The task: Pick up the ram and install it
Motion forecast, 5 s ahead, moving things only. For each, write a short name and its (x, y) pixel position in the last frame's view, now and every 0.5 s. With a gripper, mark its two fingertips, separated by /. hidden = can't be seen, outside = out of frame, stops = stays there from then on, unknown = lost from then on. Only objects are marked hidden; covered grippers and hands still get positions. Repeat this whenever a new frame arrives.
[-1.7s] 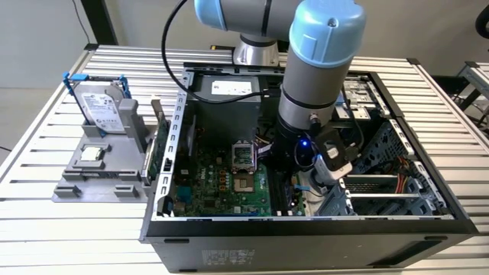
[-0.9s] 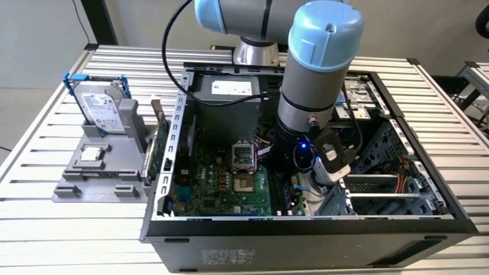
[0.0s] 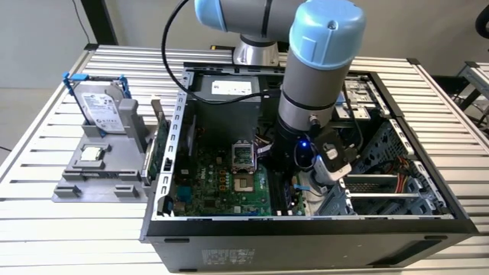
gripper: (308, 175)/(265, 175) (311, 168)/(267, 169) (314, 162)/(269, 163) (292, 166)/(288, 166) (290, 166)/(290, 166) (290, 166)/(290, 166) (290, 166)/(290, 166) (290, 165)/(290, 165) stops

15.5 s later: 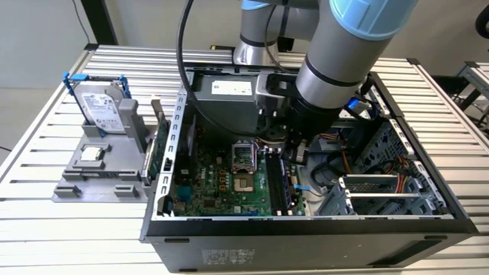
gripper: (286, 157)/(286, 157) (287, 158)/(287, 158) (289, 158)/(289, 158) (289, 159)/(289, 159) (289, 163)/(289, 163) (288, 166)/(288, 166) (288, 168)/(288, 168) (287, 172)/(287, 172) (287, 174)/(287, 174) (288, 172)/(288, 172) (290, 165)/(290, 165)

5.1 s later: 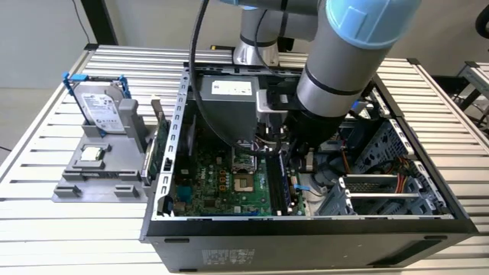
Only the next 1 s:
gripper: (291, 164)/(291, 164) (293, 157)/(293, 157) (295, 153)/(295, 153)

